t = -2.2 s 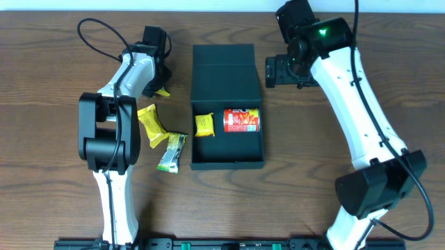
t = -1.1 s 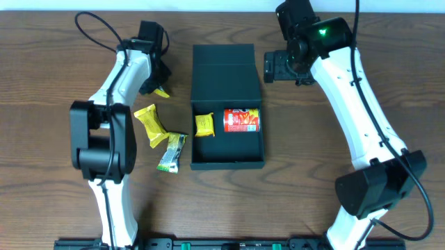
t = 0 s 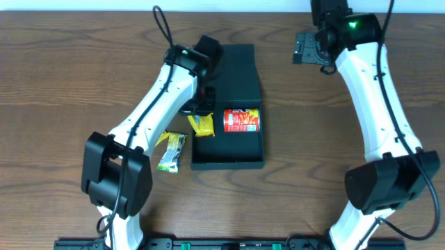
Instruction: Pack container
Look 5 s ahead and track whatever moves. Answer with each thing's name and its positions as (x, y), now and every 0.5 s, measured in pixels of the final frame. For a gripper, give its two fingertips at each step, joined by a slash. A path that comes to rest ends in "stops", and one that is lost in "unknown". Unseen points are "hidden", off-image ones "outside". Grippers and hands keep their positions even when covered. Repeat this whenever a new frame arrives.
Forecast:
narrow yellow snack packet: (191, 115) (202, 122) (212, 130) (218, 137) stops
left gripper: (189, 113)/(197, 112) (200, 120)/(207, 121) (210, 127)/(217, 129) (214, 132)/(222, 133) (212, 126)/(228, 130) (183, 117)/(205, 123) (154, 130)/(182, 122) (139, 145)/(173, 120) (133, 140)/(165, 115) (135, 139)/(165, 115) (140, 136)/(161, 120)

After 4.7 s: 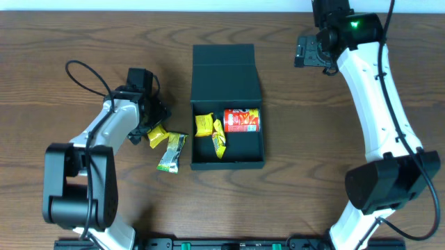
large yellow-orange snack packet: (152, 125) (152, 127) (152, 128) (151, 128) (151, 128) (151, 128) (151, 128) (151, 128) (153, 124) (161, 119) (185, 119)
left gripper: (136, 139)/(165, 116) (143, 134)/(159, 122) (144, 135)/(159, 124) (134, 139)/(161, 118) (134, 141)/(165, 115) (136, 138)/(166, 114) (140, 134)/(161, 118) (145, 131)/(156, 122) (146, 125)/(157, 118) (155, 117)/(165, 113) (178, 111)/(191, 110)

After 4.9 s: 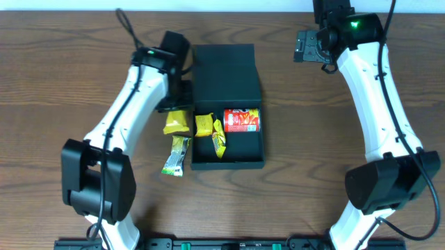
large yellow-orange snack packet: (177, 113) (209, 138) (207, 142) (208, 142) (210, 141) (213, 141) stops
green and white snack packet: (177, 156) (177, 156) (177, 156) (177, 156) (177, 156) (177, 156) (177, 156) (178, 155) (176, 153) (183, 146) (196, 135)
left gripper: (170, 108)/(182, 107) (199, 120)/(216, 120) (187, 125)/(214, 125) (166, 141)/(193, 145) (166, 149)/(193, 153) (165, 156)/(193, 162) (168, 160)/(190, 165) (173, 157)/(185, 160) (171, 156)/(183, 158) (178, 148)/(189, 151) (190, 137)/(201, 140)
right gripper: (298, 34)/(295, 60) (298, 34)/(295, 59) (298, 36)/(294, 62) (295, 43)/(293, 69) (294, 46)/(292, 71) (293, 48)/(291, 74) (293, 50)/(291, 76) (293, 50)/(291, 76) (293, 49)/(290, 75) (292, 47)/(290, 73) (292, 44)/(289, 70)

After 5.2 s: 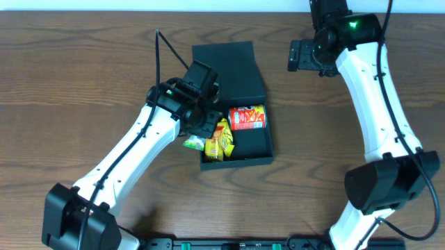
green and white snack packet: (201, 131) (215, 142) (221, 147) (221, 147) (221, 147) (221, 147) (221, 147) (221, 147) (220, 145) (225, 138) (237, 136)
left gripper: (195, 132)/(206, 135) (209, 139)/(218, 144) (186, 108)/(190, 123) (136, 96)/(144, 99) (114, 101)/(125, 91) (111, 98)/(122, 87) (109, 94)/(120, 83) stops
right gripper: (291, 43)/(289, 69) (290, 44)/(287, 70) (291, 53)/(289, 78) (275, 84)/(269, 109) (246, 113)/(254, 136) (226, 133)/(246, 154) (218, 138)/(238, 159) (216, 140)/(232, 155) (215, 141)/(225, 149) (220, 137)/(230, 138) (232, 140)/(241, 133)

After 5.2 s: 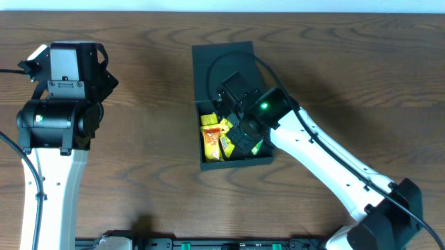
green and white snack packet: (243, 138) (241, 142) (246, 144) (245, 150) (245, 152) stops
left gripper: (107, 94)/(118, 83) (107, 95)/(118, 84) (107, 95)/(118, 84) (107, 95)/(118, 84) (108, 97)/(119, 86) (130, 91)/(139, 83) (155, 94)/(161, 88) (171, 91)/(175, 86) (185, 88)/(189, 84) (197, 87)/(200, 83) (198, 87)/(201, 83)
right gripper: (238, 142)/(246, 134) (243, 147)/(247, 138) (247, 148)/(250, 139) (249, 154)/(249, 143) (247, 134)/(247, 118) (267, 89)/(270, 65) (299, 71)/(304, 59) (288, 74)/(291, 68) (275, 82)/(278, 77) (269, 83)/(271, 79) (273, 84)/(275, 80)

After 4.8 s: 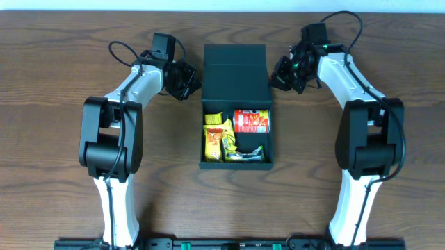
narrow yellow snack packet: (229, 138) (229, 138) (229, 138) (228, 136) (227, 133) (226, 128) (226, 125) stops
large yellow-orange snack packet: (213, 143) (213, 143) (213, 143) (213, 141) (211, 139) (210, 133) (210, 129) (212, 126) stops
green and white snack packet: (245, 156) (245, 156) (245, 156) (244, 153) (242, 151) (240, 148) (239, 145) (241, 139) stops
dark box with hinged lid: (236, 107) (236, 107) (236, 107) (236, 105) (234, 103) (236, 92) (240, 79) (240, 80) (239, 85) (237, 99) (235, 116)
small red can: (252, 121) (252, 121) (252, 121) (251, 119) (250, 117) (250, 115) (250, 112) (250, 106) stops
small square yellow packet: (213, 123) (213, 123) (213, 123) (213, 121) (212, 119) (213, 114) (214, 109) stops
left gripper: (198, 87)/(201, 83) (198, 87)/(201, 83) (197, 86)/(200, 83) (197, 83)/(200, 79) (198, 77)/(201, 73) (203, 65)/(205, 60) (207, 51)/(208, 47) (205, 45)/(205, 40) (204, 46)/(204, 42) (206, 47)/(206, 44) (214, 49)/(214, 47)
right gripper: (269, 84)/(271, 80) (280, 84)/(282, 80) (272, 84)/(274, 79) (269, 81)/(271, 77) (268, 78)/(270, 74) (274, 72)/(275, 68) (280, 61)/(280, 57) (278, 52)/(278, 48) (277, 52)/(277, 47) (270, 53)/(270, 49) (254, 59)/(254, 56)

